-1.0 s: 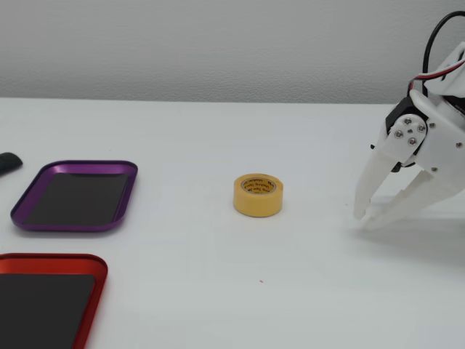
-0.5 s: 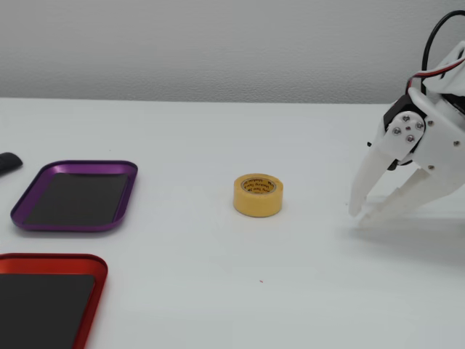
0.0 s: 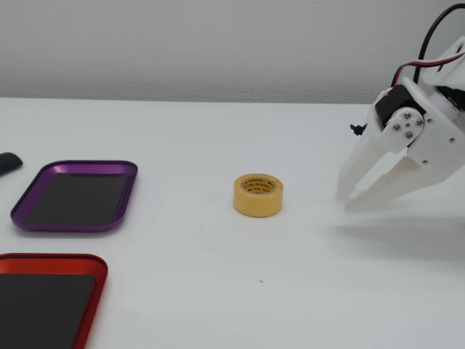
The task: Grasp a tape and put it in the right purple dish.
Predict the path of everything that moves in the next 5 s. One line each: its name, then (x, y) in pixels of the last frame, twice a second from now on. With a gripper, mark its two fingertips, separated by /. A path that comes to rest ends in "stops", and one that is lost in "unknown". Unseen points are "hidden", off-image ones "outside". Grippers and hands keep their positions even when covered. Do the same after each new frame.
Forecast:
yellow tape roll: (258, 195) (258, 195) (258, 195) (258, 195) (259, 195) (267, 197) (275, 170) (188, 68) (111, 116) (99, 117) (96, 141)
white robot gripper: (340, 201)/(346, 209) (312, 165)/(341, 178) (270, 182)/(314, 191) (265, 182)/(307, 193) (265, 190)/(305, 203) (271, 199)/(306, 210) (283, 174)/(297, 185) (198, 73)/(203, 108) (123, 119)/(134, 146) (109, 118)/(123, 141) (111, 130)/(130, 148)

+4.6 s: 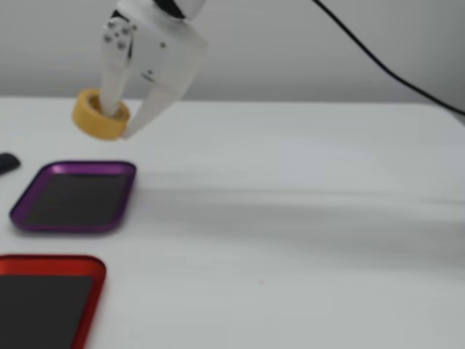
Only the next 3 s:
yellow tape roll: (100, 115) (95, 148) (88, 174) (81, 176) stops
white robot gripper: (109, 115)/(124, 138) (111, 133)/(132, 151) (115, 128)/(143, 142) (124, 48)/(162, 69) outside outside (310, 182)/(336, 206)

